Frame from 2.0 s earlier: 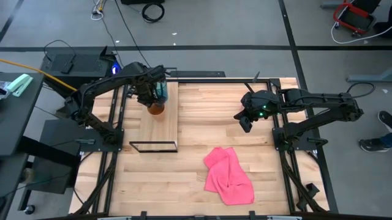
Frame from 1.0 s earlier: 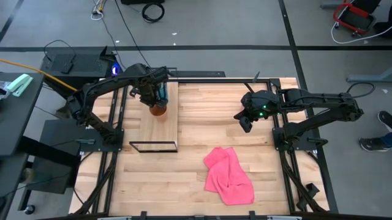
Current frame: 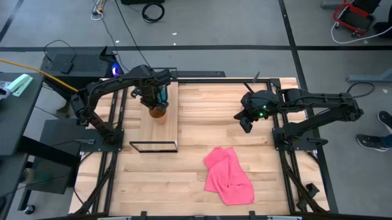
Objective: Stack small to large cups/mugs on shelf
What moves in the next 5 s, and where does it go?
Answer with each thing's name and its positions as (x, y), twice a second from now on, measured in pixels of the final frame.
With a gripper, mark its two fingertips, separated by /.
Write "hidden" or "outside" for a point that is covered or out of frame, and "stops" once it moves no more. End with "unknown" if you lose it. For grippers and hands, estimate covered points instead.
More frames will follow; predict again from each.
pink cup: hidden hidden hidden hidden (249, 103) (249, 103) (249, 103) (248, 103) (248, 103) (241, 102) (226, 101)
robot's left gripper: (151, 109)/(152, 109) (150, 109)/(151, 109) (149, 108)/(150, 108) (149, 104)/(150, 104) (151, 99)/(151, 99) (156, 111)/(157, 111) (163, 115)/(163, 116) stops
robot's right gripper: (234, 118)/(234, 118) (234, 118)/(234, 118) (234, 118)/(234, 118) (234, 118)/(234, 117) (236, 104)/(236, 104) (255, 93)/(258, 93) (258, 99)/(261, 99) (255, 100)/(257, 100) (254, 99)/(256, 99) (251, 101)/(253, 101) (239, 101)/(239, 101)

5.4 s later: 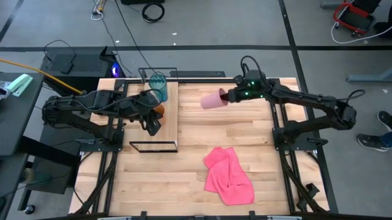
pink cup: (214, 99) (204, 103) (192, 110) (182, 117) (181, 120) (183, 122) (184, 130) (185, 131) (184, 130) (184, 130) (187, 126)
robot's left gripper: (163, 115)/(163, 116) (160, 108)/(160, 108) (158, 113)/(158, 115) (159, 122)/(159, 127) (168, 124)/(168, 132) (174, 124)/(174, 133) (173, 120)/(174, 129) (175, 123)/(176, 132) (175, 127)/(175, 136) (176, 129)/(175, 137) (176, 126)/(176, 134)
robot's right gripper: (219, 97)/(219, 97) (208, 98)/(208, 98) (187, 112)/(187, 112) (184, 112)/(184, 112) (183, 114)/(183, 114) (184, 116)/(184, 116) (185, 123)/(185, 123) (185, 123)/(185, 123) (184, 121)/(184, 121) (184, 120)/(184, 120) (190, 120)/(190, 120)

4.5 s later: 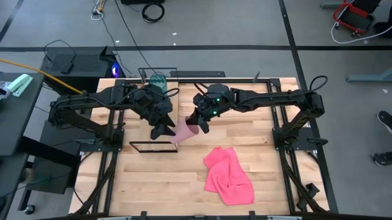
pink cup: (184, 130) (187, 126) (195, 120) (195, 129) (192, 135) stops
robot's left gripper: (176, 129)/(175, 137) (176, 126)/(176, 134) (174, 123)/(174, 129) (173, 122)/(173, 129) (173, 122)/(173, 129) (172, 122)/(173, 129) (172, 122)/(173, 129) (173, 115)/(176, 121) (184, 121)/(186, 126) (186, 122)/(188, 127) (186, 124)/(188, 130)
robot's right gripper: (184, 120)/(184, 120) (190, 120)/(190, 120) (199, 114)/(199, 114) (196, 126)/(196, 126) (194, 130)/(194, 130) (191, 131)/(191, 129) (189, 131)/(191, 128) (190, 119)/(192, 116) (207, 115)/(209, 111) (210, 118)/(213, 114) (210, 117)/(213, 114)

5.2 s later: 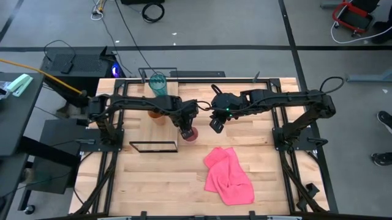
pink cup: (190, 135) (190, 135) (190, 135) (191, 131) (183, 127) (172, 126) (164, 129) (157, 131) (155, 133) stops
robot's left gripper: (186, 125)/(188, 130) (187, 127)/(188, 129) (188, 128)/(188, 128) (189, 126)/(189, 126) (179, 114)/(179, 114) (171, 121)/(171, 121) (156, 119)/(156, 119) (152, 125)/(152, 125) (152, 129)/(152, 129) stops
robot's right gripper: (210, 117)/(213, 114) (210, 117)/(213, 113) (210, 117)/(213, 113) (211, 117)/(213, 113) (218, 115)/(219, 113) (224, 111)/(224, 111) stops

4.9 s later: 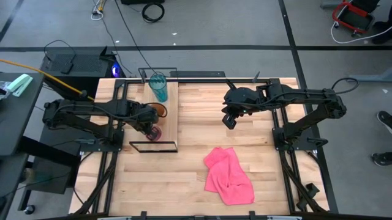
robot's left gripper: (149, 128)/(150, 129) (149, 127)/(152, 129) (147, 124)/(151, 126) (150, 117)/(152, 120) (140, 110)/(141, 114) (128, 105)/(128, 109) (121, 102)/(120, 107) (119, 105)/(117, 109) (124, 108)/(122, 112) (139, 114)/(138, 118) (146, 118)/(145, 122)
robot's right gripper: (222, 111)/(222, 111) (222, 111)/(223, 111) (222, 111)/(222, 111) (222, 114)/(222, 114) (225, 122)/(225, 122) (235, 109)/(235, 108) (272, 95)/(272, 95) (293, 97)/(292, 97) (288, 107)/(287, 107) (269, 120)/(269, 120) (258, 129)/(257, 129)

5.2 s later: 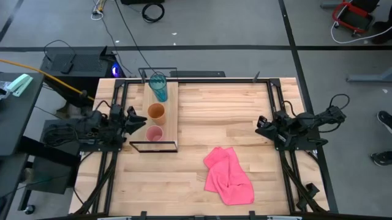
robot's left gripper: (147, 119)/(146, 123) (151, 121)/(150, 126) (150, 117)/(151, 121) (147, 107)/(149, 111) (141, 97)/(144, 101) (132, 88)/(136, 90) stops
robot's right gripper: (256, 131)/(256, 130) (254, 133)/(253, 132) (253, 133)/(253, 133) (251, 135)/(251, 135) (251, 135)/(251, 135) (251, 135)/(251, 135) (250, 135)/(250, 135) (250, 136)/(250, 135) (248, 138)/(248, 138) stops

